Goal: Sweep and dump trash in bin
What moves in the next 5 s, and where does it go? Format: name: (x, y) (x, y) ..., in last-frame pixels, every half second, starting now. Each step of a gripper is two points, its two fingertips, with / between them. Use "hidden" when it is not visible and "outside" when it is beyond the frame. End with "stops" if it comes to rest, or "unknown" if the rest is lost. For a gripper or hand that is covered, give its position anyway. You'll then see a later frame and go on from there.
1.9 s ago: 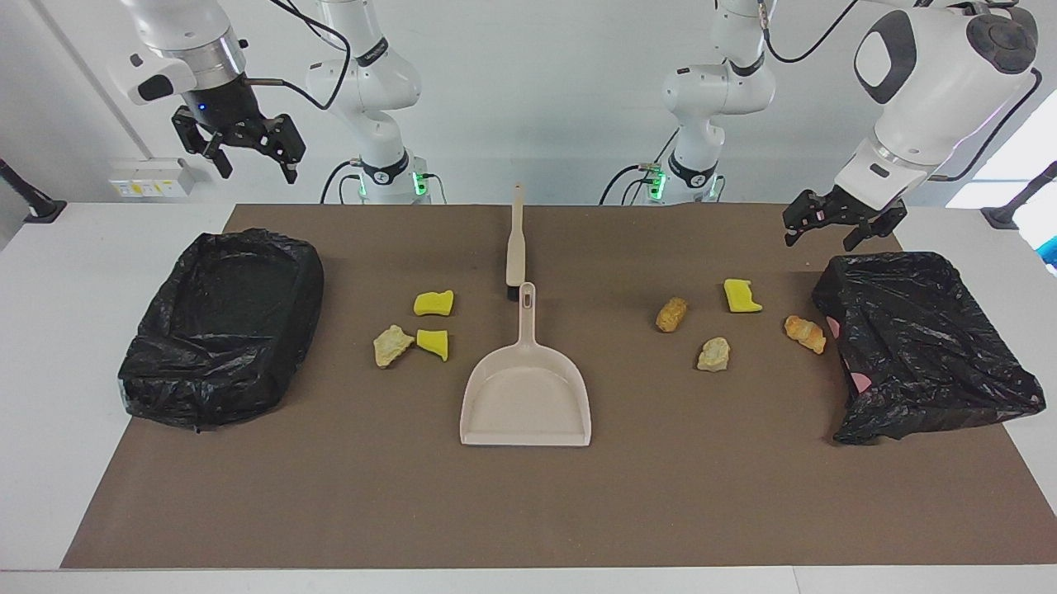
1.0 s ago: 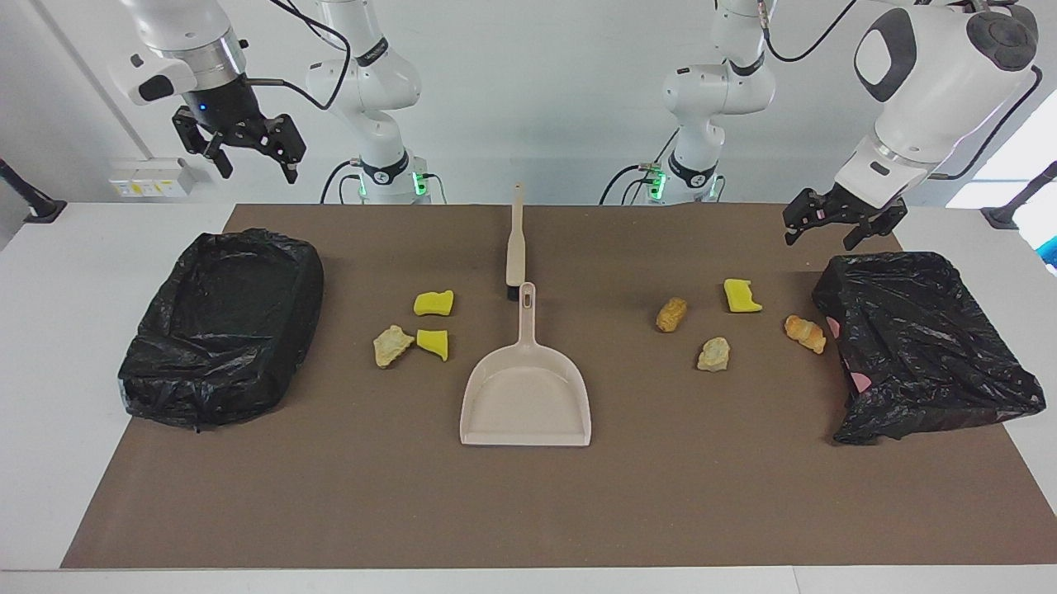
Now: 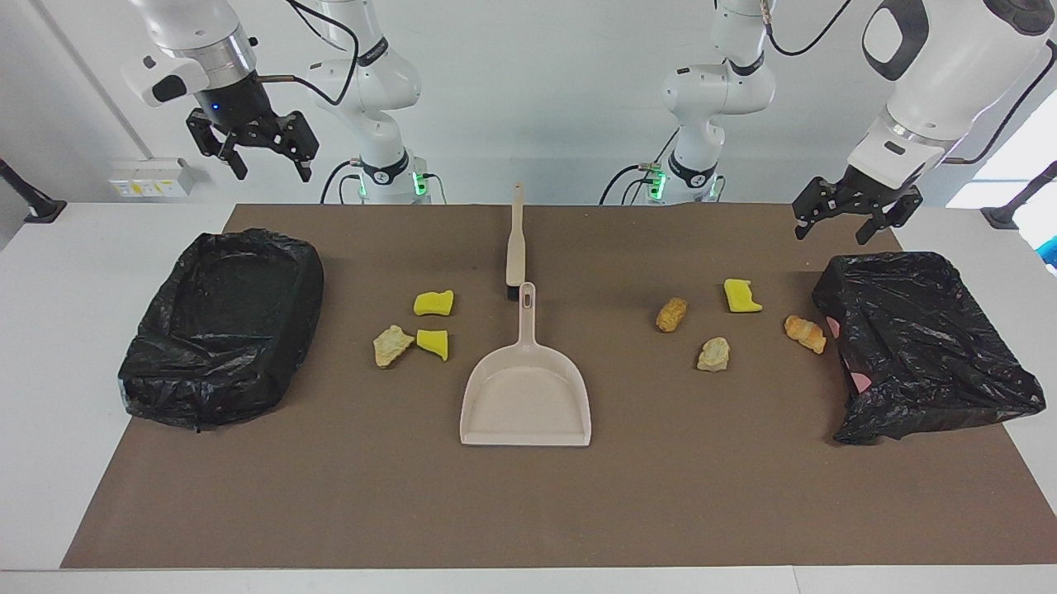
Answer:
beige hand brush: (515, 249) (515, 249) (515, 249) (515, 249) (515, 249) (515, 249) (515, 249) hidden (552, 244) (572, 263) (627, 284)
robot's left gripper: (803, 233)/(860, 237) (796, 234)/(853, 238) (721, 249)/(775, 259) (630, 247)/(677, 260) (535, 231)/(575, 242) (497, 201)/(534, 212) (501, 215)/(531, 223) (522, 229)/(532, 231) (544, 230)/(555, 231) (583, 248)/(594, 247) (645, 263)/(656, 260)
robot's right gripper: (246, 176)/(305, 178) (248, 177)/(307, 179) (249, 187)/(308, 189) (303, 261)/(359, 263) (369, 304)/(422, 307) (429, 315)/(478, 319) (471, 312)/(519, 311) (496, 319)/(541, 317) (507, 323)/(544, 320) (512, 327)/(527, 325) (465, 297)/(479, 289)

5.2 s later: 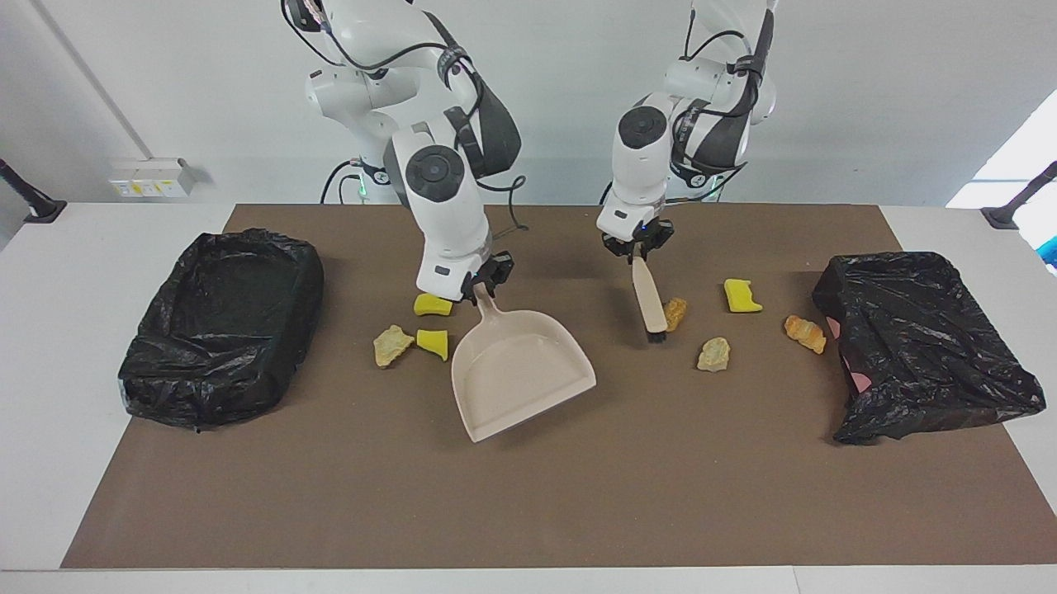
beige dustpan: (517, 363) (532, 318) (544, 306) (546, 303) (541, 307) (554, 313) (558, 308) (556, 302) (549, 301) stops
beige hand brush: (646, 290) (762, 289) (789, 284) (769, 283) (743, 294) (760, 308) (728, 317) (684, 321) (620, 304) (624, 306) (637, 314)
brown bread roll: (671, 314) (671, 314) (671, 314) (671, 314) (671, 314) (671, 314) (670, 313) (654, 310) (599, 294) (588, 289) (580, 285)
L-shaped yellow sponge piece: (742, 295) (742, 295) (742, 295) (726, 297) (704, 301) (706, 304) (700, 305) (681, 304) (630, 297) (613, 301) (595, 307)
small croissant: (804, 333) (804, 333) (802, 334) (767, 340) (723, 346) (722, 346) (708, 347) (663, 352) (590, 340) (577, 337) (571, 334)
pale oval pastry piece: (713, 355) (713, 355) (713, 355) (710, 356) (705, 358) (705, 358) (697, 361) (662, 374) (622, 379) (619, 378) (612, 376)
robot's left gripper: (670, 265)/(681, 262) (757, 264)/(768, 259) (794, 254)/(805, 250) (742, 261)/(753, 258) (722, 263)/(733, 261) (742, 283)/(752, 281) (709, 290)/(719, 289) (672, 295)/(683, 295) (606, 276)/(617, 279) (632, 280)/(644, 282) (657, 307)/(669, 310)
robot's right gripper: (441, 291)/(454, 281) (467, 289)/(474, 277) (489, 286)/(494, 273) (489, 285)/(494, 273) (478, 285)/(484, 273) (495, 288)/(501, 277) (501, 283)/(506, 273) (498, 278)/(504, 267) (488, 277)/(494, 266) stops

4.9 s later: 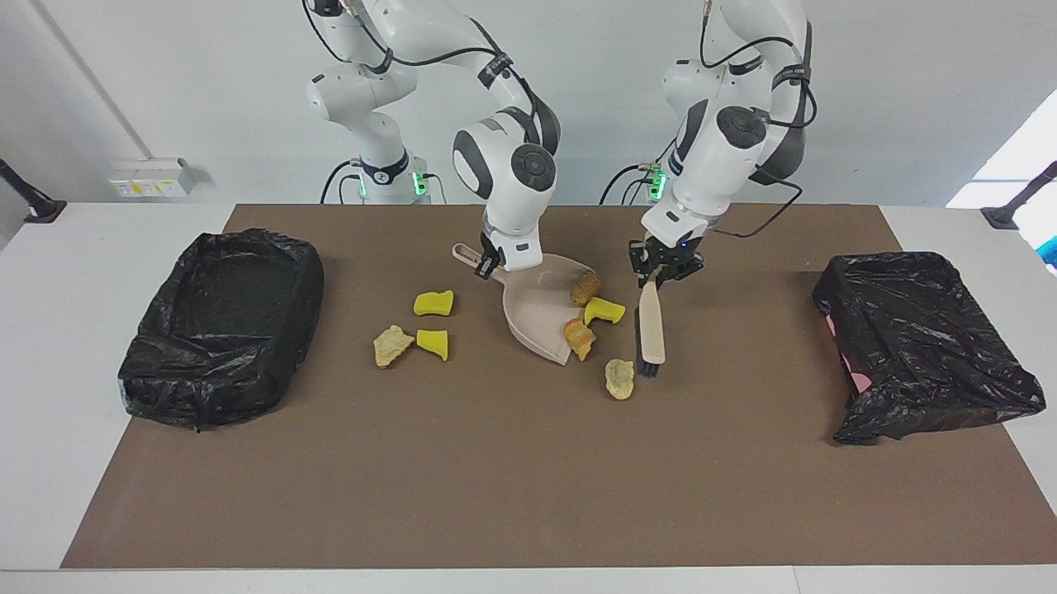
beige dustpan: (545, 300) (543, 300) (539, 301) (534, 304) (532, 304) (532, 302) (514, 300) (514, 302) (519, 304) (513, 304) (471, 305)
beige hand brush: (651, 317) (604, 306) (585, 300) (615, 318) (624, 333) (614, 331) (628, 336) (613, 329) (589, 313) (586, 305) (621, 318)
brown bread roll: (585, 287) (567, 278) (557, 274) (551, 275) (549, 276) (550, 274) (530, 269) (527, 272) (530, 274) (526, 275) (492, 277)
L-shaped yellow sponge piece: (603, 310) (575, 299) (558, 294) (552, 296) (551, 296) (551, 294) (534, 290) (532, 292) (534, 294) (528, 295) (491, 296)
small croissant: (578, 337) (551, 327) (533, 322) (525, 323) (522, 324) (523, 321) (507, 318) (508, 321) (509, 323) (501, 323) (455, 323)
pale oval pastry piece: (619, 378) (594, 370) (581, 365) (581, 365) (578, 358) (570, 350) (569, 351) (568, 350) (551, 333) (532, 320) (489, 325)
robot's left gripper: (660, 302)/(672, 304) (633, 297)/(644, 301) (592, 267)/(601, 273) (631, 284)/(641, 289) (637, 321)/(647, 327) (622, 306)/(631, 313) (644, 310)/(654, 316) (626, 305)/(636, 310) (590, 277)/(600, 283) (602, 281)/(613, 286) (617, 288)/(629, 289)
robot's right gripper: (485, 274)/(491, 264) (483, 275)/(489, 264) (481, 276)/(487, 265) (479, 277)/(485, 266) (468, 277)/(475, 266) (474, 274)/(480, 263) (455, 270)/(462, 258) (445, 287)/(450, 275) (460, 281)/(465, 270) (448, 283)/(454, 272) (413, 275)/(421, 264)

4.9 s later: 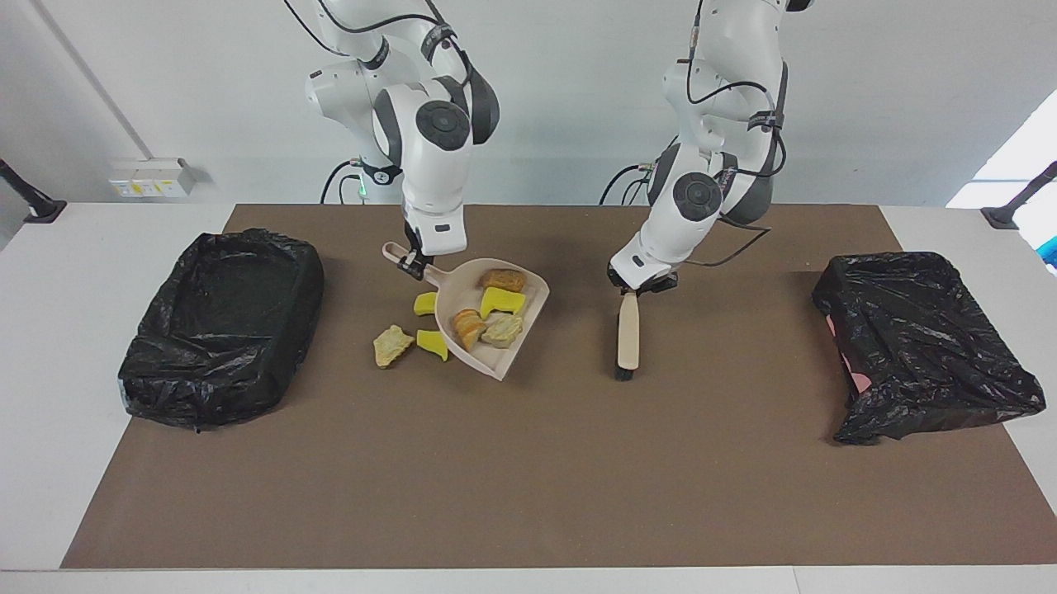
beige dustpan: (482, 309) (396, 283) (270, 261) (185, 254) (183, 269) (185, 275) (163, 263) (134, 235) (237, 248) (349, 295) (403, 327)
beige hand brush: (628, 323) (578, 282) (571, 259) (571, 250) (578, 261) stops
brown bread roll: (502, 280) (427, 252) (304, 233) (222, 227) (222, 240) (234, 248) (266, 260) (282, 266) hidden (282, 266) (282, 266)
L-shaped yellow sponge piece: (502, 300) (419, 272) (293, 253) (210, 246) (219, 259) (240, 270) (238, 282) (228, 287) stops
small croissant: (467, 327) (376, 298) (248, 277) (167, 272) (187, 291) (223, 303) (235, 316) (229, 325) stops
pale oval pastry piece: (500, 328) (414, 301) (287, 281) (207, 273) (233, 288) (274, 297) (273, 298) (272, 299) hidden (272, 299) (272, 299)
robot's left gripper: (623, 291)/(634, 292) (564, 255)/(575, 255) (553, 224)/(563, 224) (558, 229)/(568, 227) (575, 259)/(610, 252) (625, 279)/(667, 274) (690, 284)/(738, 285) (764, 266)/(817, 270) (787, 243)/(842, 246) (792, 235)/(847, 239) (790, 228)/(845, 233)
robot's right gripper: (421, 278)/(429, 267) (324, 240)/(336, 229) (174, 218)/(189, 207) (94, 218)/(107, 207) (92, 241)/(100, 228) (100, 250)/(105, 236) (89, 240)/(94, 226) (38, 176)/(45, 164) (142, 196)/(154, 187) (284, 229)/(301, 223) (387, 273)/(404, 270)

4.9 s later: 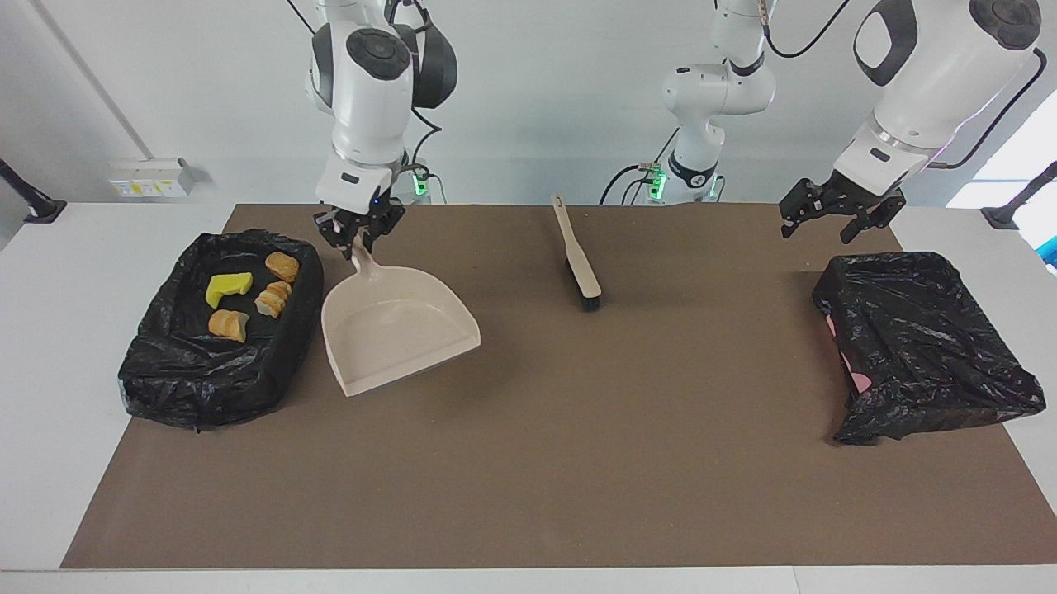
beige dustpan: (393, 322) (464, 364) (536, 407) (576, 394) (592, 390) (593, 391) stops
beige hand brush: (578, 261) (578, 261) (578, 261) hidden hidden (578, 261) (578, 261) (578, 261) (578, 261) (577, 259) (547, 253)
robot's left gripper: (789, 229)/(845, 233) (793, 229)/(848, 233) (793, 229)/(848, 233) (785, 229)/(841, 234) (763, 235)/(820, 242) (751, 251)/(807, 259) (689, 299)/(742, 305) (595, 328)/(643, 332) (569, 319)/(614, 324) (573, 319)/(604, 322) (584, 324)/(600, 325)
robot's right gripper: (377, 267)/(394, 264) (457, 310)/(474, 308) (511, 338)/(526, 336) (563, 321)/(578, 319) (574, 324)/(592, 322) (552, 290)/(597, 283) (528, 220)/(568, 208) (548, 227)/(583, 213) (557, 232)/(580, 222) (561, 230)/(571, 226) (531, 213)/(542, 210)

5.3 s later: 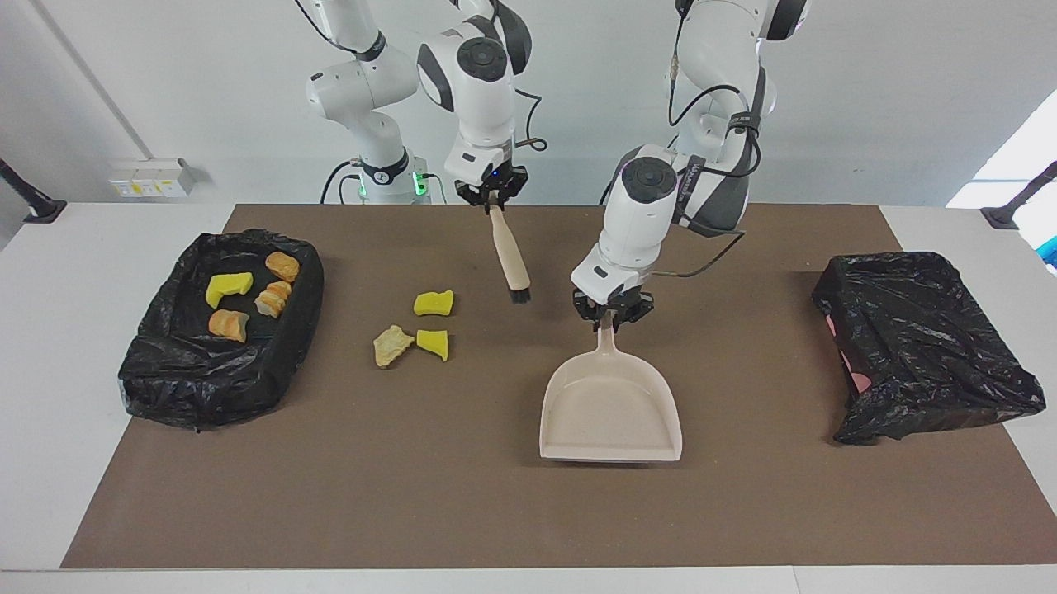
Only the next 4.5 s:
beige dustpan: (609, 403) (630, 389) (627, 356) (589, 315) (565, 302) (553, 302) stops
beige hand brush: (507, 246) (415, 288) (345, 326) (375, 330) (399, 321) (409, 317) (426, 311) (452, 302) (446, 280) (437, 257)
notched yellow sponge piece: (434, 302) (434, 302) (434, 302) (434, 302) (434, 302) (436, 301) (448, 294) (466, 283) (475, 278) (483, 274)
yellow sponge wedge: (433, 343) (433, 343) (433, 343) (441, 342) (452, 341) (457, 340) (468, 336) (488, 329) (516, 317) (546, 305)
pale angular bread chunk: (391, 345) (391, 345) (391, 345) (404, 339) (422, 332) (432, 328) (449, 321) (476, 309) (496, 296) (516, 282)
robot's left gripper: (599, 327)/(615, 328) (657, 304)/(674, 309) (671, 281)/(683, 293) (649, 276)/(655, 289) (615, 271)/(620, 282) (611, 269)/(616, 280) stops
robot's right gripper: (488, 211)/(500, 208) (375, 259)/(389, 258) (340, 295)/(354, 294) (374, 289)/(387, 289) (401, 281)/(414, 280) (402, 280)/(415, 279) (409, 277)/(421, 276) (461, 268)/(472, 265) (493, 254)/(504, 250) (430, 220)/(443, 219)

